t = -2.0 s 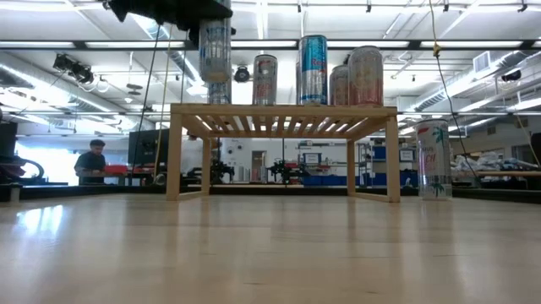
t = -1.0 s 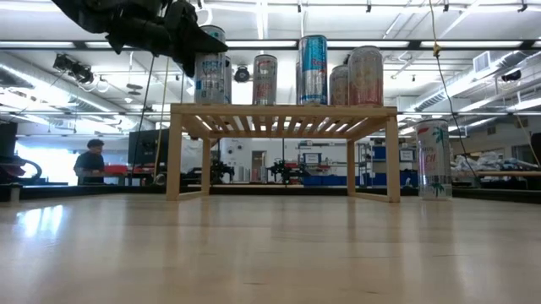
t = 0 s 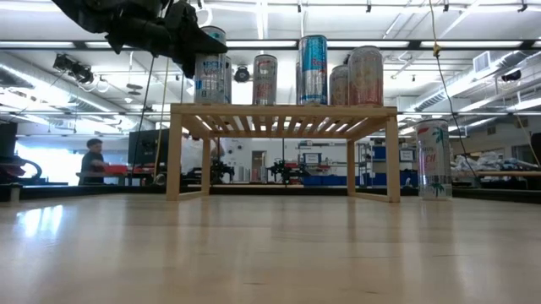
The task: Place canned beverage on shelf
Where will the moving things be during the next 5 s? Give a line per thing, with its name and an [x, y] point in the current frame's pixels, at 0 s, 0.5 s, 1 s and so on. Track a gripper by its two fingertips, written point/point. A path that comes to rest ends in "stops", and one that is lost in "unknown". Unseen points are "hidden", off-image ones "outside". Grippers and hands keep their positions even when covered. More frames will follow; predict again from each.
robot's left gripper: [227, 64]/[227, 50] [228, 62]/[227, 46] [228, 37]/[227, 21] outside outside outside outside outside outside outside outside
robot's right gripper: outside outside outside outside outside outside/[397, 4] [390, 11]/[408, 13] [393, 38]/[416, 43] [406, 69]/[433, 66] [421, 95]/[452, 91] [416, 122]/[447, 122]

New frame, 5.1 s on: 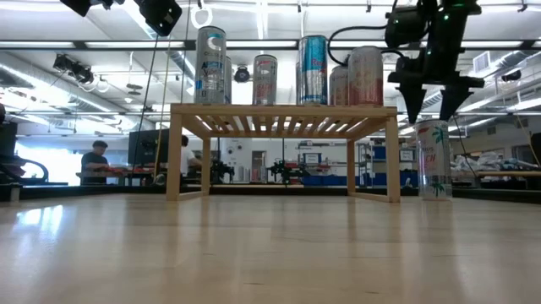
silver and peach Celsius can: [434, 160] [434, 160] [432, 155] [432, 130] [437, 87] [430, 67] [423, 53] [372, 79] [339, 76] [299, 37] [276, 44]
robot's right gripper: [412, 123]/[443, 124] [417, 131]/[446, 131] [422, 131]/[442, 130] [422, 103]/[440, 103] [431, 57]/[449, 62] [426, 30]/[439, 46] [420, 12]/[430, 33] [370, 33]/[378, 53] [342, 33]/[348, 56] outside/[312, 13] [286, 9]/[290, 24]

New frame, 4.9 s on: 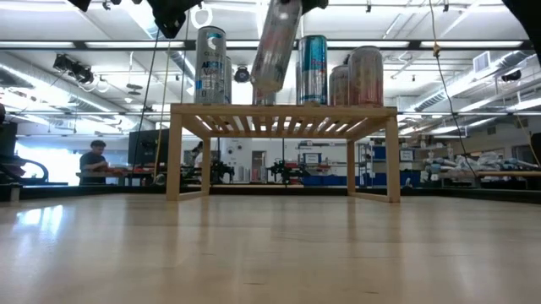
silver and peach Celsius can: [276, 42] [273, 53] [269, 64] [268, 67] [267, 67] stops
robot's right gripper: [286, 0]/[290, 18] [279, 15]/[283, 27] [275, 32]/[279, 40] [277, 35]/[280, 43] [273, 34]/[277, 43] [272, 36]/[276, 46] [271, 36]/[276, 47] [272, 38]/[276, 47] [269, 35]/[274, 47] [269, 39]/[276, 48] [265, 29]/[274, 40]

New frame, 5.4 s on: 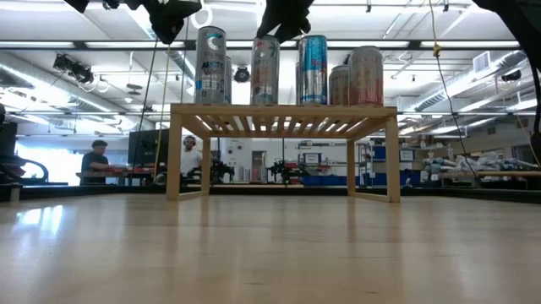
robot's right gripper: [260, 34]/[272, 45] [266, 40]/[274, 47] [269, 40]/[275, 45] [266, 14]/[272, 21] [271, 20]/[279, 23] [263, 15]/[281, 29] [261, 35]/[279, 47] [261, 38]/[277, 49] [262, 36]/[271, 47] [266, 32]/[268, 45] [264, 30]/[266, 44]

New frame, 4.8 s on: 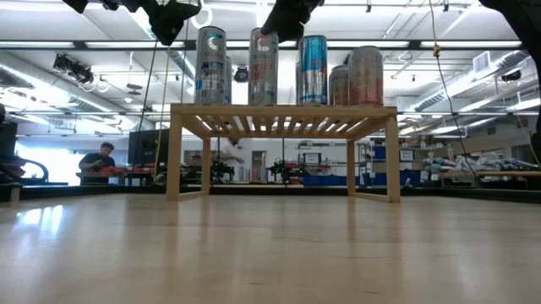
robot's left gripper: [198, 11]/outside [198, 11]/outside [198, 10]/outside [198, 10]/outside outside [144, 8]/outside [144, 45]/[130, 16] [147, 71]/[132, 50] [151, 97]/[136, 82] [151, 108]/[138, 97] [153, 110]/[147, 102]
robot's right gripper: [265, 31]/[267, 44] [265, 32]/[266, 44] [265, 36]/[268, 48] [262, 8]/[265, 25] outside outside outside outside outside/[376, 15] outside/[380, 34] outside/[379, 31]

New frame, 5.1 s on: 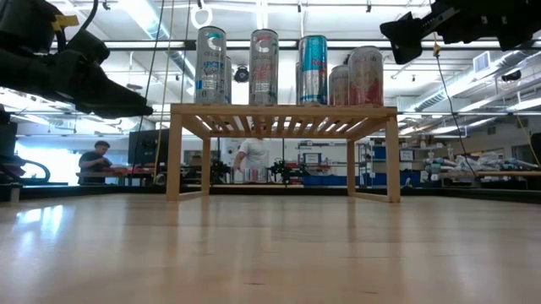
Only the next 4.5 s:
robot's left gripper: [153, 110]/[147, 103] [152, 114]/[146, 106] [150, 117]/[145, 107] [151, 116]/[144, 111] [150, 118]/[144, 111] [153, 110]/[149, 98] [153, 108]/[149, 96] [153, 107]/[149, 96] [154, 107]/[149, 95] [150, 83]/[145, 67]
robot's right gripper: outside/[379, 31] outside/[386, 30] [434, 66]/[392, 93] [448, 86]/[403, 110] [454, 96]/[409, 120] [454, 95]/[409, 121] [452, 52]/[407, 81] [435, 25]/[401, 54] [438, 6]/[408, 36] outside/[415, 24]

